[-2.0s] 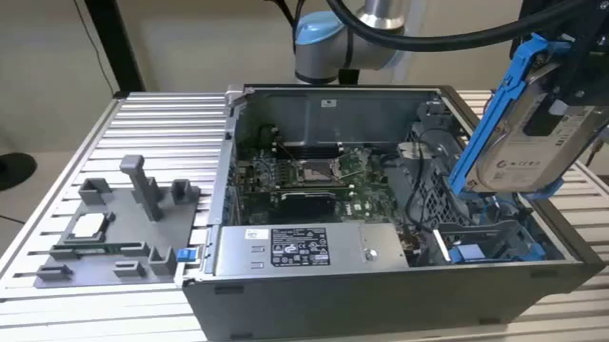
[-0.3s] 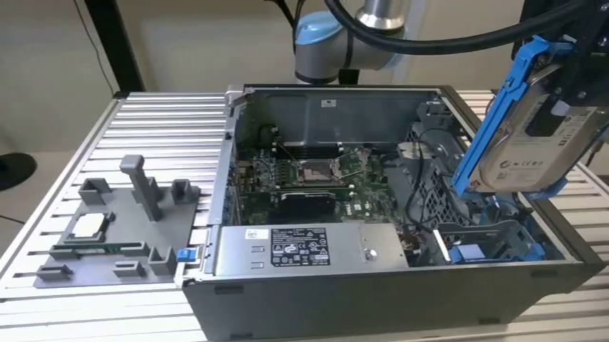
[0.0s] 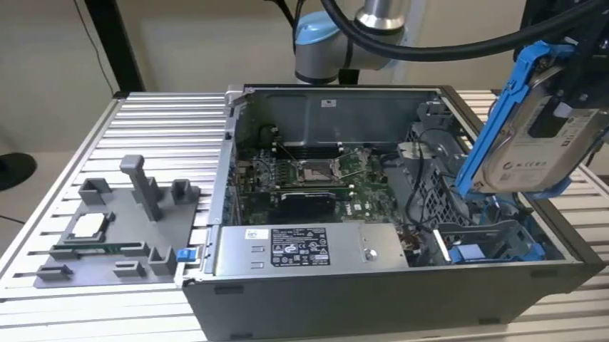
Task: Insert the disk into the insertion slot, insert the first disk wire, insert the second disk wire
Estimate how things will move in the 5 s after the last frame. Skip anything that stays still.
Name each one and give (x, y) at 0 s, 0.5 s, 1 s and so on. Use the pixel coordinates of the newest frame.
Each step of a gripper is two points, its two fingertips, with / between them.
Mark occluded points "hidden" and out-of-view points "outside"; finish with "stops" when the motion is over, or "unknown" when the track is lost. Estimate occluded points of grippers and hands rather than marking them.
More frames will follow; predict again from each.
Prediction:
hard disk in blue caddy: (540, 126) (540, 128) (540, 136) (540, 143) (538, 148) (537, 151) (535, 154) (532, 158) (531, 161) stops
gripper: (528, 125)/(528, 125) (528, 125)/(528, 125) (532, 134)/(532, 134) (534, 145)/(534, 145) (530, 150)/(530, 150) (530, 150)/(530, 150) (527, 154)/(527, 154) (525, 158)/(525, 158) (523, 161)/(523, 161) stops

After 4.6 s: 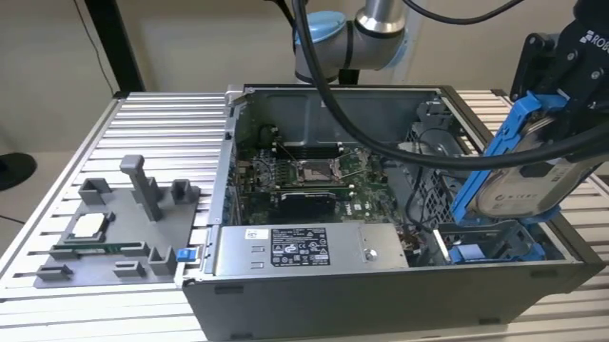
hard disk in blue caddy: (530, 162) (529, 164) (527, 168) (524, 175) (521, 181) (518, 188) (515, 192) (512, 196) (508, 200) (506, 205) (502, 210)
gripper: (521, 162)/(521, 162) (521, 164)/(521, 164) (519, 166)/(519, 166) (515, 172)/(515, 172) (513, 178)/(513, 178) (512, 184)/(512, 184) (508, 189)/(508, 189) (503, 190)/(503, 190) (500, 192)/(500, 192) (497, 196)/(497, 196) (493, 201)/(493, 201)

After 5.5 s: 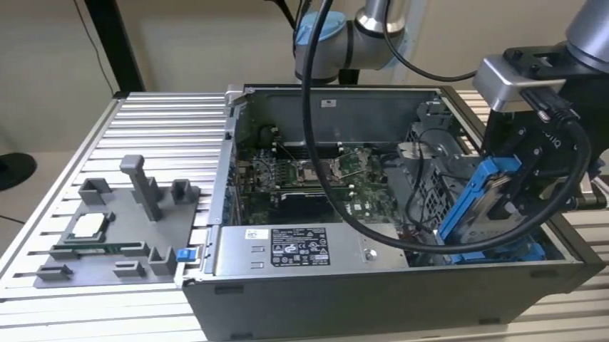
hard disk in blue caddy: (499, 216) (496, 220) (493, 225) (480, 244) (472, 255) stops
gripper: (490, 205)/(490, 205) (486, 210)/(486, 210) (484, 213)/(484, 213) (476, 173)/(512, 235) (482, 162)/(521, 225) (482, 158)/(520, 219) (485, 156)/(523, 215) (481, 156)/(517, 214) (477, 155)/(510, 213) stops

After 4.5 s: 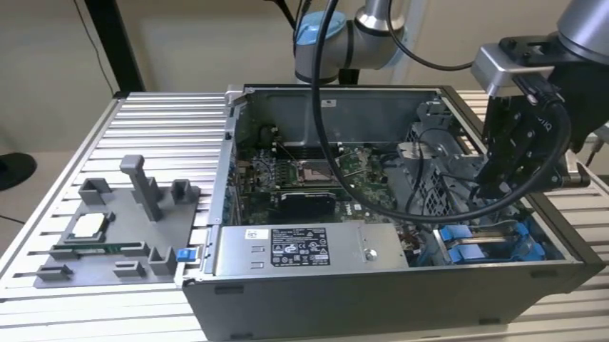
gripper: (476, 154)/(509, 212) (478, 154)/(510, 211) (489, 185)/(489, 185) (488, 185)/(488, 185) (487, 190)/(487, 190) (486, 195)/(486, 195) (487, 199)/(487, 199) (488, 200)/(488, 200) (489, 202)/(489, 202) (493, 209)/(493, 209) (502, 212)/(502, 212)

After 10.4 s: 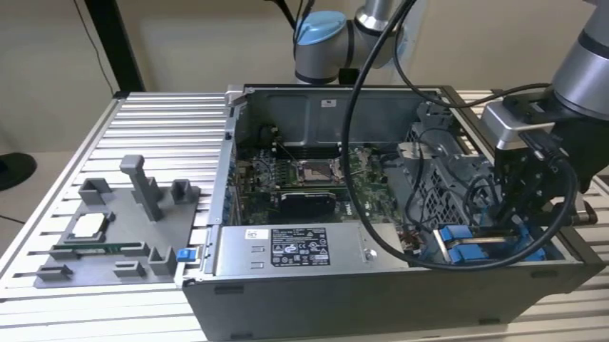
gripper: (501, 222)/(501, 222) (499, 225)/(499, 225) (499, 224)/(499, 224) (507, 214)/(507, 214) (513, 214)/(513, 214) (521, 212)/(521, 212) (523, 207)/(523, 207) (530, 208)/(530, 208) (533, 210)/(533, 210) (536, 207)/(536, 207) (530, 204)/(530, 204)

